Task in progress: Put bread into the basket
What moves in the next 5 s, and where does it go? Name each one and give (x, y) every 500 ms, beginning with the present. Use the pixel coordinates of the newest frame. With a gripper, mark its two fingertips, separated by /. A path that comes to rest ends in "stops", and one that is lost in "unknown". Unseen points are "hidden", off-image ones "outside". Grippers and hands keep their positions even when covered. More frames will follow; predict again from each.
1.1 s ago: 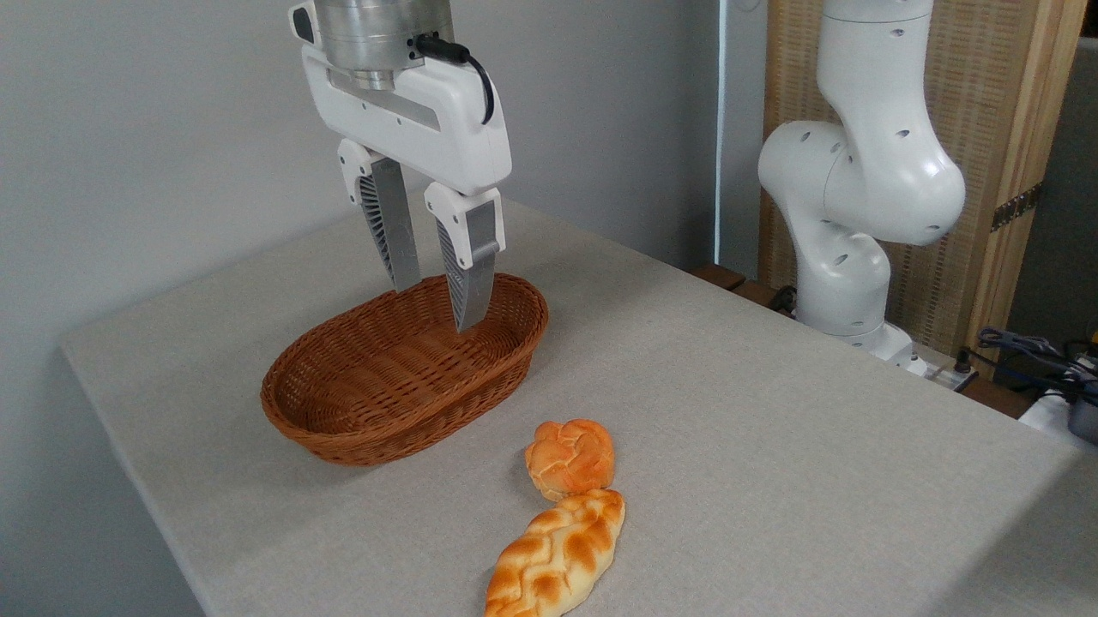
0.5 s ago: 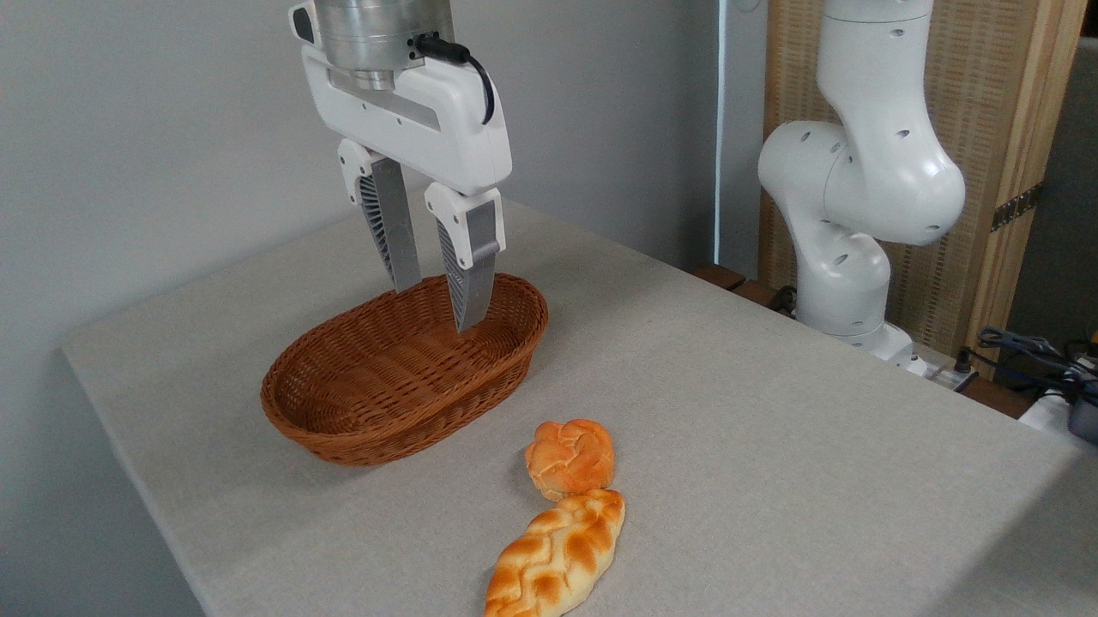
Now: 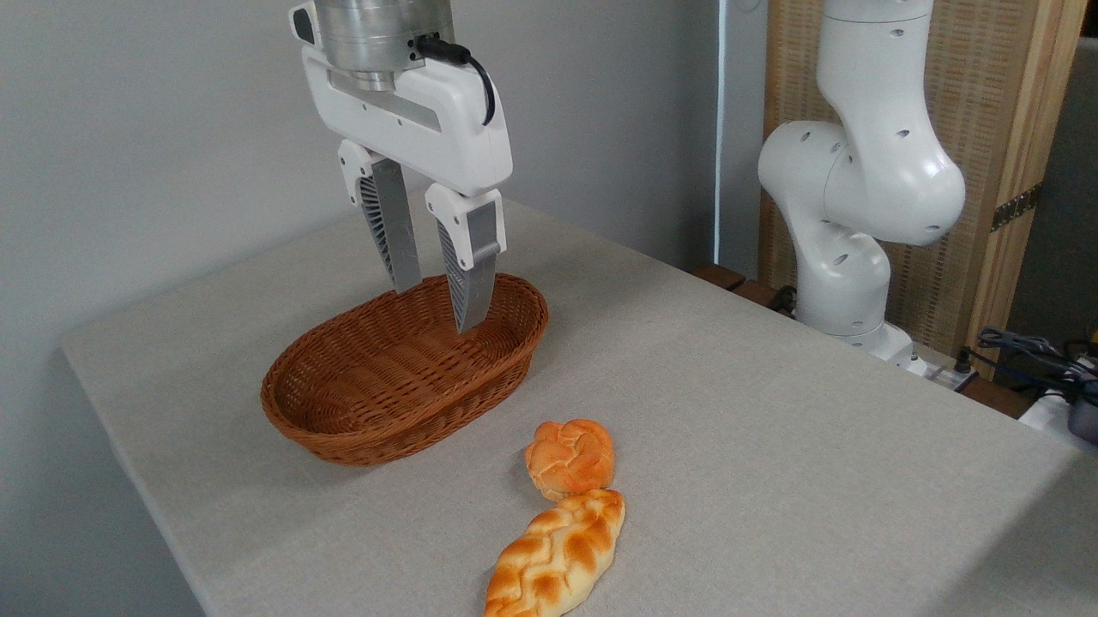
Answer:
round bread roll: (570, 459) (570, 459) (570, 459) (570, 459) (570, 459) (569, 460) (568, 461) (568, 461) (567, 461) (544, 441) (451, 349)
robot gripper: (408, 290)/(470, 329) (437, 297)/(499, 334) (476, 311)/(536, 348) (517, 357)/(574, 394) (546, 401)/(604, 440) (553, 429)/(610, 468) (556, 442)/(604, 476) (559, 447)/(596, 476) (559, 447)/(592, 472) (539, 427)/(566, 444) (444, 332)/(473, 351)

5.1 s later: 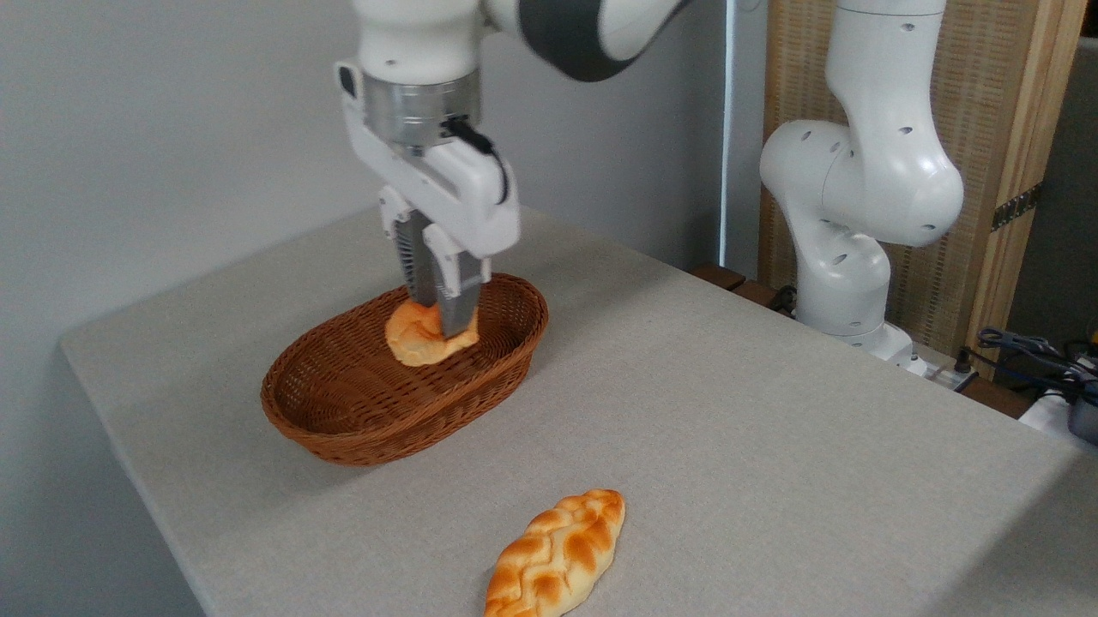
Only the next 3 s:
round bread roll: (432, 331) (372, 355) (345, 378) (362, 403) stops
robot gripper: (425, 314)/(455, 333) (365, 339)/(388, 362) (335, 352)/(363, 377) (337, 341)/(383, 382) (369, 318)/(419, 363) (380, 304)/(432, 345) (391, 291)/(445, 327)

